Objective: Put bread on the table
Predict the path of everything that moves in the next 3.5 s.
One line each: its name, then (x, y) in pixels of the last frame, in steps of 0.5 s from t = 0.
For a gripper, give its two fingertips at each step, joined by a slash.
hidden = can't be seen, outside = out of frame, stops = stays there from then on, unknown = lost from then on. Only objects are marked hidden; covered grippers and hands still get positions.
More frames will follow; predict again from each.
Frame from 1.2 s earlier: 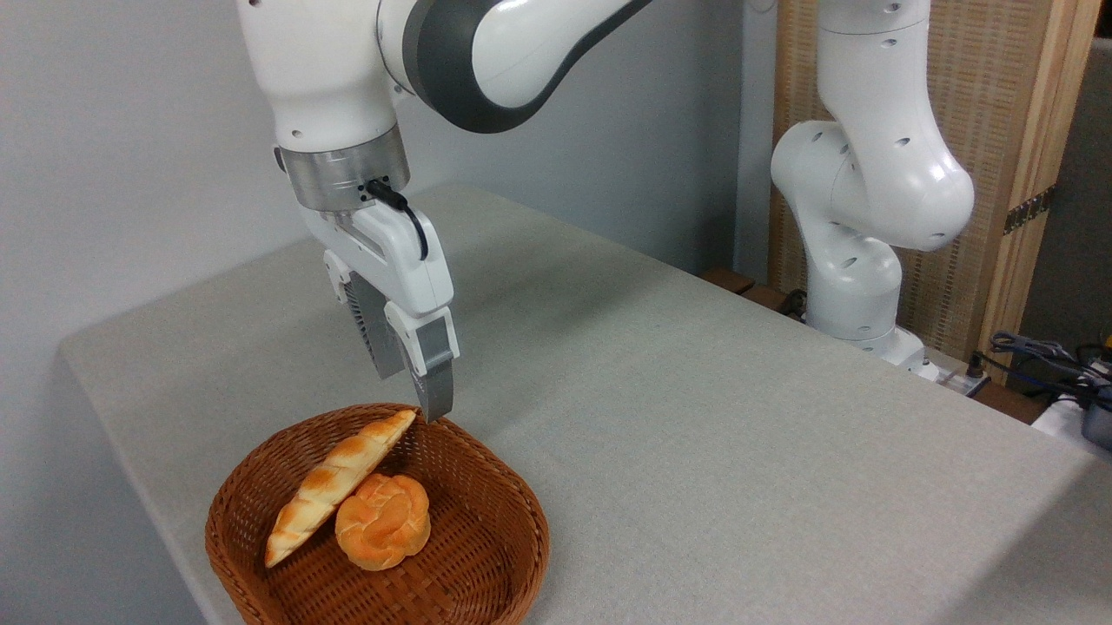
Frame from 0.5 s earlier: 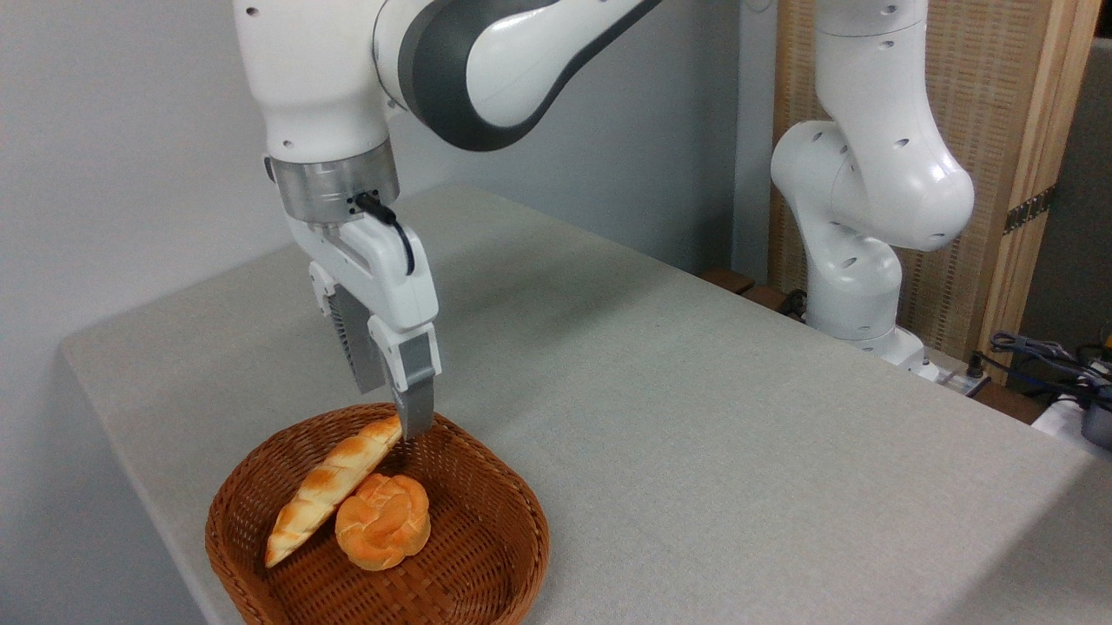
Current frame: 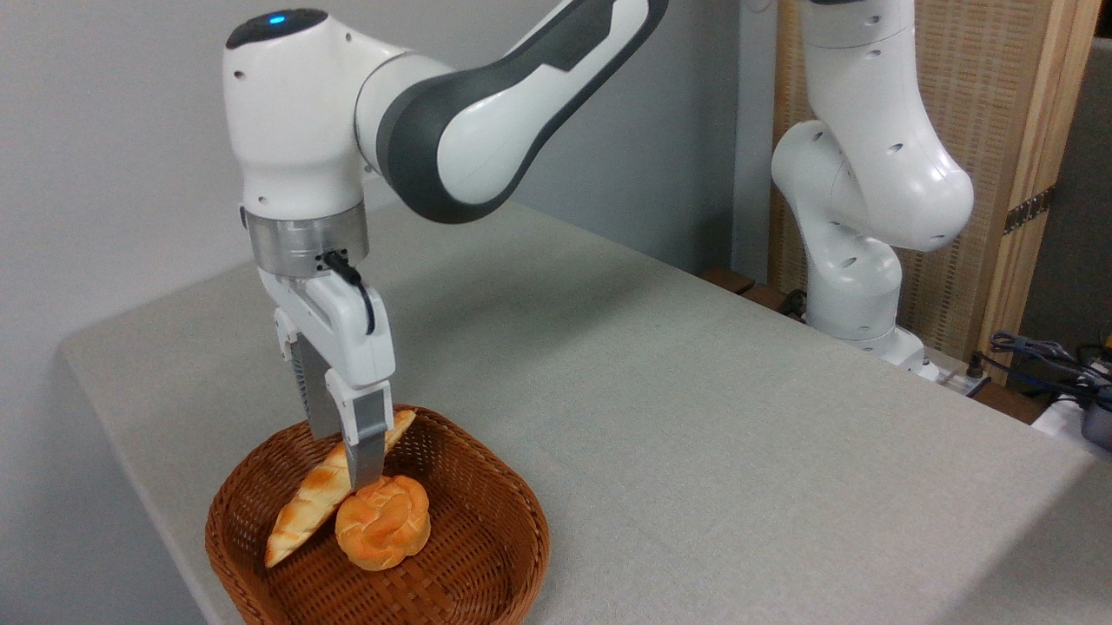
long golden bread loaf: (335, 484) (335, 484) (332, 483) (330, 480) (365, 436) (423, 368) (470, 358) (515, 363)
robot gripper: (367, 484)/(325, 436) (356, 496)/(318, 448) (351, 490)/(323, 454) (346, 479)/(324, 450) (378, 433)/(356, 406) (434, 366)/(410, 340) (466, 356)/(444, 333) (492, 360)/(474, 342)

